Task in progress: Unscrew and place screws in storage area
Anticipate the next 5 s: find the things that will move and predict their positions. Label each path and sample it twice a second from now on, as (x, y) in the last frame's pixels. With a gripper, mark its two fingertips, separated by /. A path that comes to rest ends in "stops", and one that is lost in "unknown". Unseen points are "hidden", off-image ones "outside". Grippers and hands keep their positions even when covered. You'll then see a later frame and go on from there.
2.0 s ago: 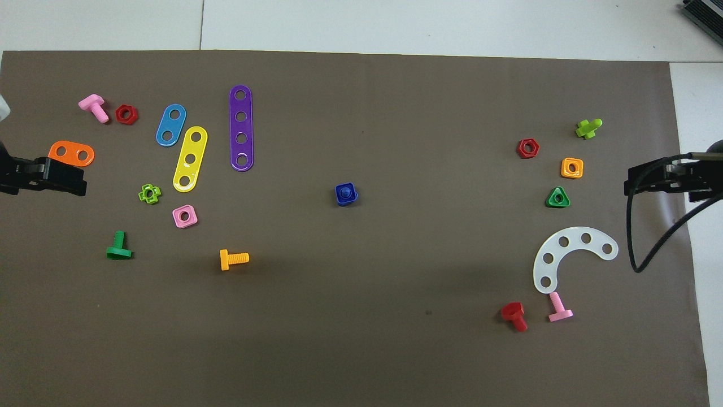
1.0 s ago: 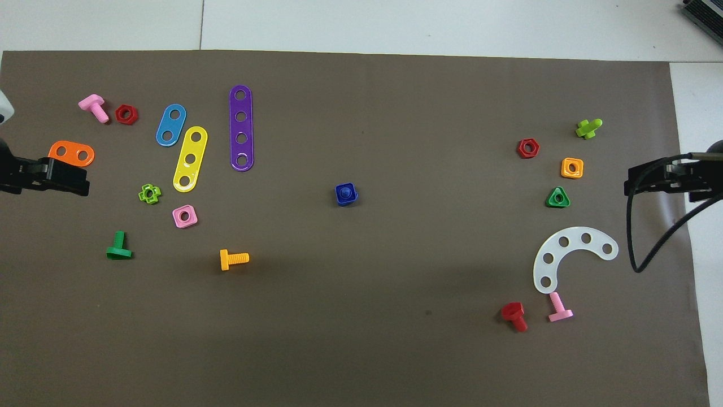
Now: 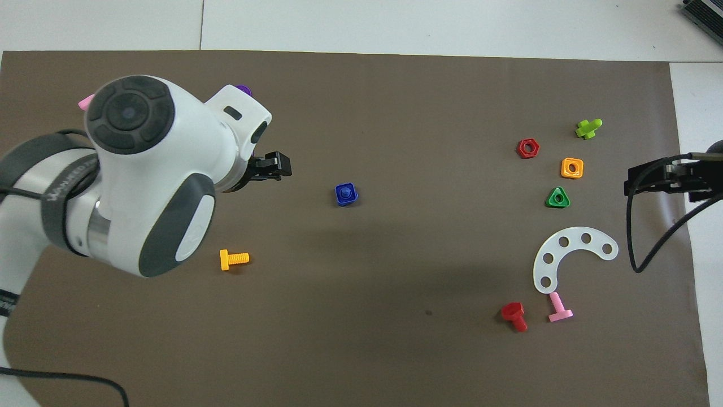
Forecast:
blue square nut: (346, 193) (346, 193) (346, 193) (346, 193) (346, 193) hidden hidden hidden hidden hidden (328, 168)
robot's left gripper: (286, 169)/(236, 177) (346, 163)/(303, 172) (358, 166)/(319, 173) (359, 177)/(322, 183) (358, 183)/(324, 188) (357, 186)/(327, 190) (355, 187)/(329, 190) (353, 187)/(331, 190) (352, 187)/(332, 190) (349, 185)/(329, 188) (341, 171)/(320, 175)

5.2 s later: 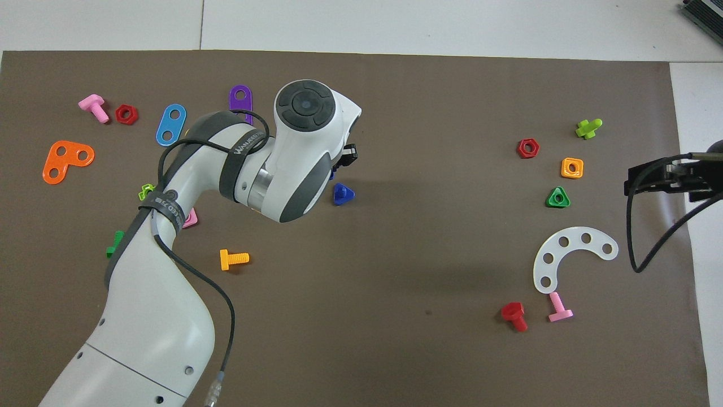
blue square nut: (328, 168) (246, 158) (226, 185) (227, 192) stops
blue triangular-head screw: (342, 194) (342, 194) (342, 194) (342, 194) (342, 194) (342, 194) hidden hidden hidden hidden (407, 156)
robot's left gripper: (321, 159)/(301, 163) (254, 152)/(232, 153) (234, 179)/(215, 177) (238, 185)/(204, 181) (190, 166)/(145, 163) (114, 174)/(66, 171) (71, 186)/(13, 183) (62, 195)/outside (62, 198)/outside (60, 188)/outside (59, 187)/outside
robot's right gripper: (692, 193)/(630, 188) (692, 193)/(630, 188) (692, 194)/(630, 188) (620, 173)/(563, 173) (447, 188)/(399, 185) (373, 191)/(331, 189) (363, 184)/(327, 182) (357, 187)/(334, 186) (354, 194)/(338, 194) (350, 190)/(342, 190) (415, 154)/(406, 153)

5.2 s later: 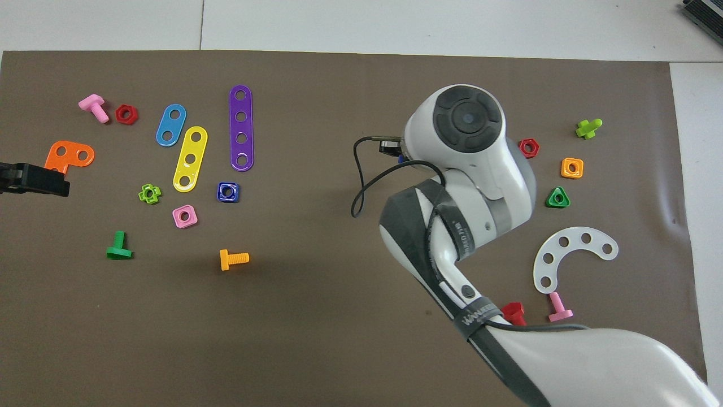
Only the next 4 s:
blue triangular-head screw: (407, 156) (499, 174) (525, 192) stops
robot's right gripper: (457, 153)/(448, 151) (522, 171)/(513, 170) (530, 194)/(522, 194) (541, 197)/(524, 195) (585, 173)/(540, 166) (692, 198)/(630, 189) (715, 215)/(649, 208) (697, 196)/(633, 193) (687, 202)/(624, 199)

